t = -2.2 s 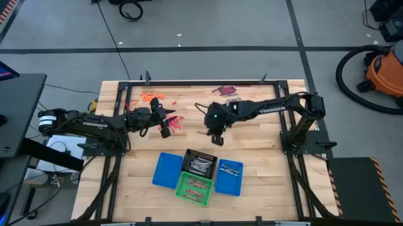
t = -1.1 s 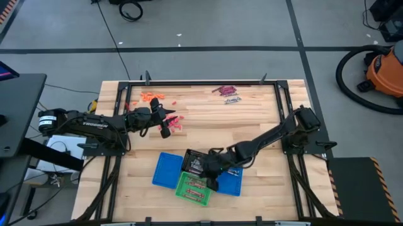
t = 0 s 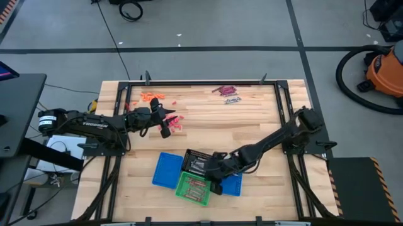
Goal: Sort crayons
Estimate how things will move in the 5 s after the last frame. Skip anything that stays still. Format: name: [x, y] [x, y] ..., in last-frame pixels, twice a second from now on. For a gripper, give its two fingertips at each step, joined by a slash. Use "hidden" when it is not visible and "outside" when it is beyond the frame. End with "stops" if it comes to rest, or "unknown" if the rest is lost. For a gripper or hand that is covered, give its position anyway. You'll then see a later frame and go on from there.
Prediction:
gray-blue crayon: [232, 101] [232, 101] [232, 101] [232, 101] [232, 101] [232, 101] [232, 101] [232, 103] [230, 107] [227, 113] [225, 116]
robot's left gripper: [176, 111]/[178, 116] [181, 111]/[182, 116] [200, 104]/[201, 109] [216, 102]/[216, 107] [218, 101]/[219, 106] [208, 98]/[208, 103] [196, 101]/[197, 106] stops
robot's right gripper: [204, 180]/[205, 176] [229, 130]/[231, 127] [241, 123]/[244, 121] [254, 118]/[256, 117] [245, 114]/[246, 113] [234, 103]/[236, 100] [233, 97]/[234, 93] [234, 99]/[235, 95] [237, 104]/[237, 100] [239, 105]/[239, 102] [241, 107]/[241, 104]

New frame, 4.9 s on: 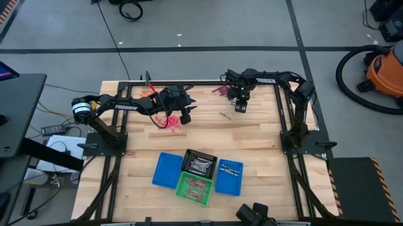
gray-blue crayon: [236, 105] [237, 107] [236, 107] [231, 111] [228, 127] [228, 151] [228, 168] stops
robot's left gripper: [195, 101]/[197, 107] [195, 101]/[197, 107] [188, 99]/[189, 104] [187, 100]/[189, 105] [186, 101]/[188, 106] [187, 104]/[189, 109] [189, 104]/[191, 109] stops
robot's right gripper: [240, 107]/[241, 103] [241, 108]/[242, 106] [240, 107]/[240, 107] [238, 108]/[238, 108] [231, 134]/[231, 134] [234, 159]/[234, 158] [234, 169]/[234, 168] [236, 171]/[237, 168] [233, 145]/[234, 143] [228, 121]/[229, 118] [229, 121]/[230, 117]

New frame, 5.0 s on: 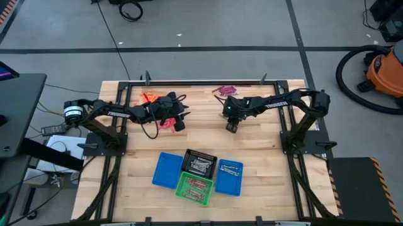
gray-blue crayon: [225, 117] [224, 118] [222, 119] [222, 136] [224, 154] [228, 169] stops
robot's left gripper: [189, 107]/[190, 112] [189, 109]/[191, 114] [189, 109]/[191, 114] [189, 110]/[190, 115] [188, 111]/[189, 116] [188, 110]/[190, 115] [188, 110]/[190, 115] [189, 109]/[191, 114] [194, 101]/[195, 107] [192, 86]/[194, 92] [194, 93]/[196, 99]
robot's right gripper: [229, 121]/[230, 117] [230, 119]/[230, 119] [227, 120]/[227, 120] [224, 133]/[224, 133] [235, 155]/[235, 155] [236, 165]/[236, 165] [235, 168]/[236, 165] [234, 141]/[235, 138] [233, 115]/[234, 113] [235, 104]/[237, 101] [239, 104]/[240, 102]

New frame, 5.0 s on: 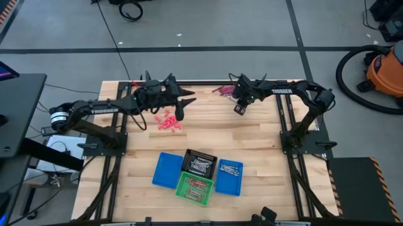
gray-blue crayon: [233, 100] [233, 101] [233, 104] [231, 106] [231, 130] [229, 155] [228, 170] [227, 172] [223, 177] [220, 180] [220, 181]
robot's right gripper: [239, 104]/[240, 102] [236, 104]/[237, 102] [238, 105]/[238, 104] [234, 108]/[235, 107] [228, 131]/[228, 131] [234, 155]/[234, 154] [237, 172]/[237, 171] [236, 171]/[236, 169] [233, 157]/[234, 154] [230, 130]/[231, 128] [236, 106]/[237, 104]

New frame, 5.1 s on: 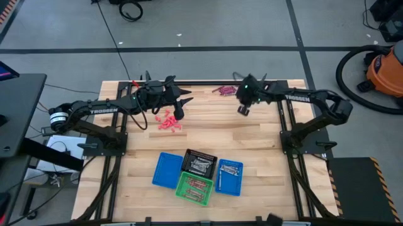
magenta crayon: hidden [244, 86] [244, 86] [244, 86] [244, 87] [244, 89] [245, 94] [241, 99] [231, 106] [220, 118] [211, 129]
robot's left gripper: [191, 92]/[193, 98] [191, 91]/[193, 97] [191, 92]/[193, 98] [191, 92]/[193, 98] [191, 93]/[193, 98] [190, 93]/[192, 99] [190, 94]/[192, 99] [190, 95]/[191, 100] [187, 99]/[188, 105] [188, 114]/[189, 119] [185, 130]/[185, 136]
robot's right gripper: [239, 101]/[241, 99] [245, 90]/[247, 88] [242, 87]/[244, 85] [245, 93]/[247, 91] [242, 89]/[243, 86] [244, 94]/[245, 91] [244, 94]/[244, 94] [243, 94]/[244, 94] [233, 104]/[233, 104] [222, 118]/[222, 118] [213, 130]/[213, 130]

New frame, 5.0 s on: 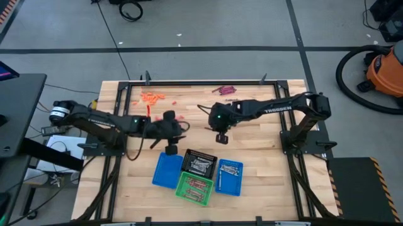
magenta crayon: [211, 129] [205, 140] [202, 143] [201, 143] [202, 142] [203, 141] [204, 140] [194, 145] [173, 158] [163, 162] [165, 163]
robot's left gripper: [185, 130]/[185, 136] [186, 137]/[187, 143] [192, 135]/[193, 144] [196, 135]/[197, 144] [198, 135]/[199, 144] [199, 137]/[199, 141] [198, 138]/[198, 139] [192, 140]/[192, 142] [172, 152]/[172, 153] [161, 158]/[162, 159] [164, 160]/[165, 162]
robot's right gripper: [213, 130]/[213, 130] [206, 140]/[206, 140] [204, 142]/[204, 142] [203, 142]/[203, 142] [203, 142]/[203, 142] [203, 142]/[203, 142] [203, 141]/[203, 139] [209, 140]/[209, 135] [213, 139]/[214, 135] [209, 140]/[209, 135] [208, 140]/[208, 135]

